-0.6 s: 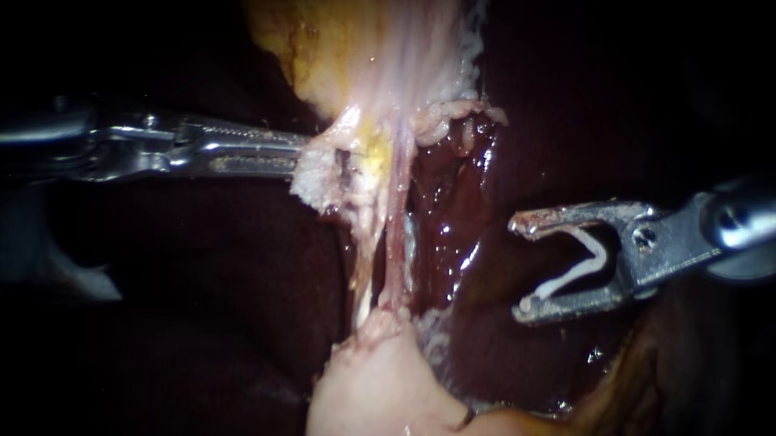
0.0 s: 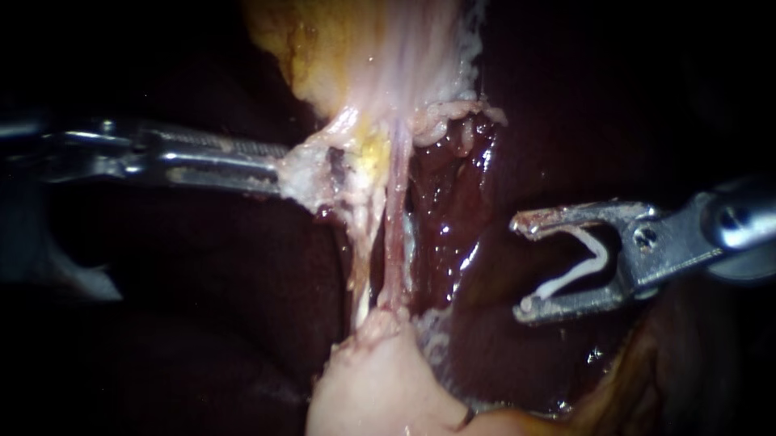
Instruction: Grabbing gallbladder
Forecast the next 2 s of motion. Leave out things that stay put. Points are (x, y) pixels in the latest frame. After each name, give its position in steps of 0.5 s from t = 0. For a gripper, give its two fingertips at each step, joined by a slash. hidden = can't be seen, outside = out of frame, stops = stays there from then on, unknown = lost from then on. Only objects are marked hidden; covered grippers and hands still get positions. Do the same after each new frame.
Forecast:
left gripper: (301, 156)/(297, 189) (263, 113)/(273, 200) (326, 132)/(334, 190) (324, 149)/(323, 159) (295, 142)/(292, 153)

